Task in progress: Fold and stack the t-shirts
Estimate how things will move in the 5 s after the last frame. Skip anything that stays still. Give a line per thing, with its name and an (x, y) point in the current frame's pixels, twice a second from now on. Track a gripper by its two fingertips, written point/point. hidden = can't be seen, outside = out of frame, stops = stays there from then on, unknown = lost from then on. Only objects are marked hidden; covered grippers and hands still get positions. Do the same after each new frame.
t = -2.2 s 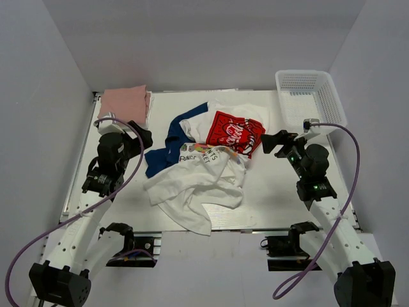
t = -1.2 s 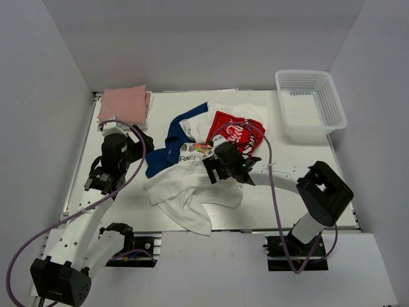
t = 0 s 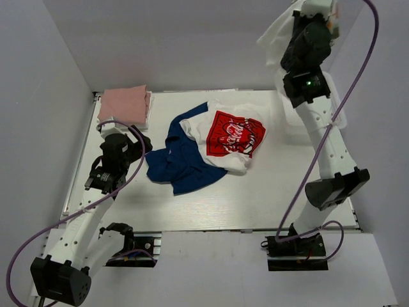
white t-shirt with colorful print: (297, 46) (307, 91) (305, 104) stops
white t-shirt with red Coca-Cola print: (228, 134) (228, 134) (228, 134) (228, 134) (233, 122) (267, 92) (320, 77) (323, 88) (318, 95) stops
robot's left gripper: (129, 149)/(148, 138) (131, 150)/(150, 139) (133, 154)/(151, 141) (133, 163)/(151, 151) (131, 168)/(148, 154) (133, 172)/(151, 159) (138, 164)/(156, 151) (148, 162)/(165, 151) (152, 163)/(169, 153) (140, 173)/(157, 159) (141, 170)/(156, 157)
robot's right gripper: (320, 11)/(323, 12) (303, 80)/(323, 82) (255, 85)/(275, 81) (229, 147)/(243, 143) (239, 117)/(239, 117) (293, 18)/(293, 18) (366, 13)/(366, 13) (319, 66)/(319, 66) (291, 66)/(312, 66) (237, 94)/(255, 86) (211, 112)/(226, 106)

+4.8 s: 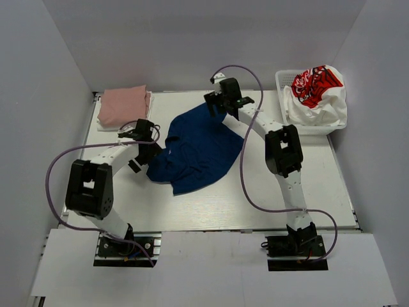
navy blue t-shirt: (196, 150) (196, 148) (199, 130) (206, 120) (218, 144) (210, 162) (210, 160) (208, 162) (206, 165) (204, 168) (204, 168)
robot's left gripper: (140, 169)/(156, 155) (145, 165)/(156, 155) (152, 151)/(152, 151) (112, 117)/(112, 117) (77, 109)/(77, 109) (130, 112)/(145, 101) (148, 152)/(166, 141) (172, 172)/(190, 164) (172, 148)/(191, 143) (168, 142)/(187, 139) (177, 176)/(195, 170)
robot's right gripper: (211, 110)/(227, 103) (211, 115)/(222, 110) (220, 105)/(220, 105) (297, 54)/(297, 54) (329, 63)/(329, 63) (263, 102)/(282, 103) (230, 123)/(248, 121) (224, 140)/(240, 139) (228, 187)/(245, 186) (208, 199)/(223, 189) (228, 165)/(247, 163)

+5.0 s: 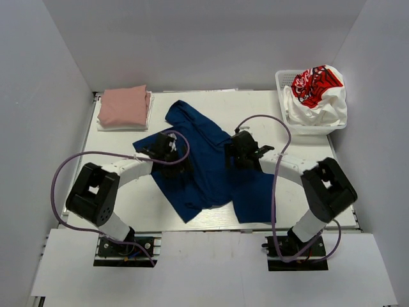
navy blue t-shirt: (204, 168) (203, 176) (203, 179) (203, 179) (204, 178) (211, 167) (216, 161) (215, 161) (215, 158) (216, 154) (217, 153)
robot's left gripper: (177, 176)/(195, 170) (169, 186)/(187, 177) (143, 172)/(162, 161) (146, 160)/(164, 151) (140, 161)/(157, 152) (144, 148)/(161, 140) (144, 141)/(161, 134) (143, 137)/(162, 130) (153, 138)/(171, 133) (160, 121)/(178, 117) (145, 146)/(165, 138)
robot's right gripper: (228, 165)/(247, 163) (237, 176)/(255, 180) (234, 186)/(252, 184) (215, 148)/(232, 143) (233, 142)/(233, 142) (258, 126)/(258, 126) (263, 108)/(280, 106) (246, 136)/(264, 136) (246, 145)/(264, 147) (255, 139)/(272, 143) (251, 135)/(271, 135)

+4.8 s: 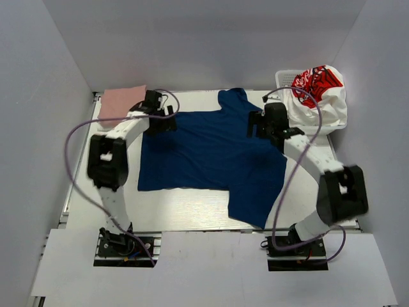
navy blue t-shirt: (217, 153) (217, 153) (217, 153) (217, 153) (216, 154) (215, 161) (215, 163) (212, 154) (211, 147) stops
robot's left gripper: (155, 134)/(174, 129) (131, 195)/(147, 180) (135, 194)/(146, 181) (143, 185)/(143, 185) (141, 188)/(141, 188) (139, 199)/(139, 199) (141, 195)/(141, 195) (138, 171)/(138, 171) (139, 157)/(139, 157) (134, 158)/(147, 145) (134, 155)/(148, 140)
robot's right gripper: (249, 130)/(269, 130) (255, 173)/(275, 174) (242, 200)/(261, 196) (238, 214)/(258, 207) (245, 225)/(259, 221) (254, 232)/(254, 232) (250, 218)/(250, 218) (252, 170)/(252, 170) (255, 143)/(255, 143) (240, 131)/(256, 123) (244, 143)/(263, 139)

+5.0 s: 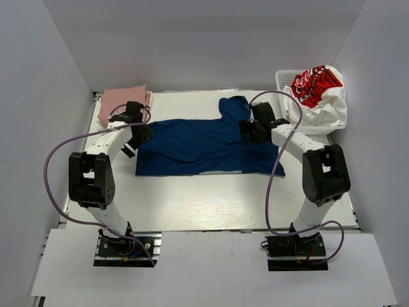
navy blue t-shirt: (211, 145) (209, 142) (207, 140) (208, 139) (209, 140) (210, 149) (210, 154) stops
robot's left gripper: (134, 155)/(148, 140) (136, 164)/(152, 150) (136, 165)/(151, 152) (140, 163)/(155, 150) (143, 169)/(159, 156) (142, 173)/(158, 160) (139, 171)/(156, 158) (139, 172)/(156, 159) (138, 176)/(155, 164) stops
robot's right gripper: (244, 143)/(263, 139) (226, 135)/(242, 134) (221, 114)/(237, 118) (256, 135)/(272, 140) (276, 150)/(276, 150) (282, 171)/(293, 177) (250, 143)/(266, 147) (223, 135)/(236, 133) (229, 139)/(231, 138) (222, 139)/(222, 139) (211, 136)/(228, 132)

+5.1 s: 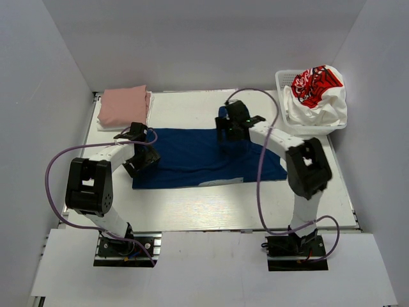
navy blue t-shirt: (210, 154) (211, 156) (213, 164) (215, 173) (215, 173) (215, 173) (215, 173) (215, 173) (215, 175) (214, 180) (213, 185)
robot's left gripper: (139, 176)/(156, 164) (141, 177)/(158, 165) (140, 193)/(156, 179) (136, 153)/(152, 139) (135, 152)/(149, 142) (142, 147)/(145, 145) (144, 146)/(145, 145) (143, 149)/(143, 148) (139, 145)/(140, 144) (135, 159)/(136, 158) (137, 174)/(138, 173)
robot's right gripper: (220, 139)/(238, 136) (242, 159)/(259, 163) (251, 182)/(268, 187) (250, 135)/(269, 138) (245, 120)/(263, 122) (247, 128)/(264, 128) (242, 123)/(257, 123) (251, 125)/(251, 125) (257, 126)/(257, 126) (268, 148)/(268, 148) (271, 173)/(274, 174)

